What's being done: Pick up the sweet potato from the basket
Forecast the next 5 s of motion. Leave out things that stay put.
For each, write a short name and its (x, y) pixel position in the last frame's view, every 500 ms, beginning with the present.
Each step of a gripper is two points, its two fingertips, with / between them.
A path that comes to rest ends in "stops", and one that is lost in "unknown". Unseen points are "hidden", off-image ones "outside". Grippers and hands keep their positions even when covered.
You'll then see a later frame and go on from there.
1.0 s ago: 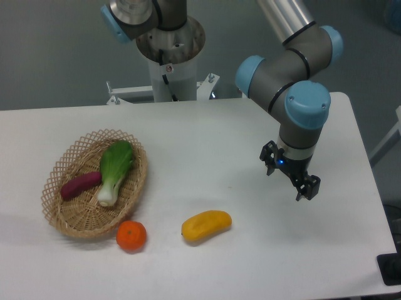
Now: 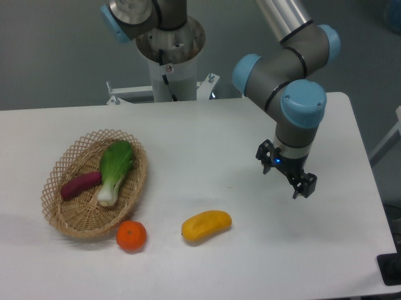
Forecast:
purple sweet potato: (81, 186) (81, 186) (81, 186) (81, 186) (81, 186) (81, 186) (81, 186) (81, 186) (80, 188) (85, 197) (136, 210)
gripper: (298, 196)/(270, 173) (268, 192)/(241, 170) (219, 204)/(192, 182) (146, 210)/(121, 186) (101, 211)/(80, 186) (86, 209)/(67, 183) (80, 206)/(61, 181) (77, 202)/(66, 187) (69, 197)/(68, 194) (72, 206)/(69, 202) (126, 222)/(123, 219)

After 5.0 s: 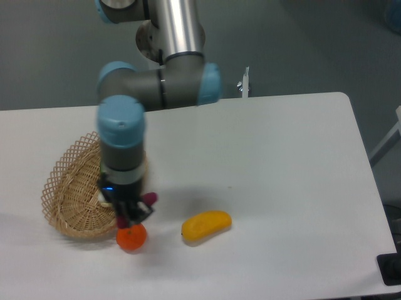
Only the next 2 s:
purple sweet potato: (136, 210) (199, 207) (251, 195) (278, 185) (296, 179)
gripper: (126, 222)/(123, 219) (192, 219)/(188, 217) (249, 206)/(245, 204) (279, 194)/(275, 192) (297, 189)/(293, 186)

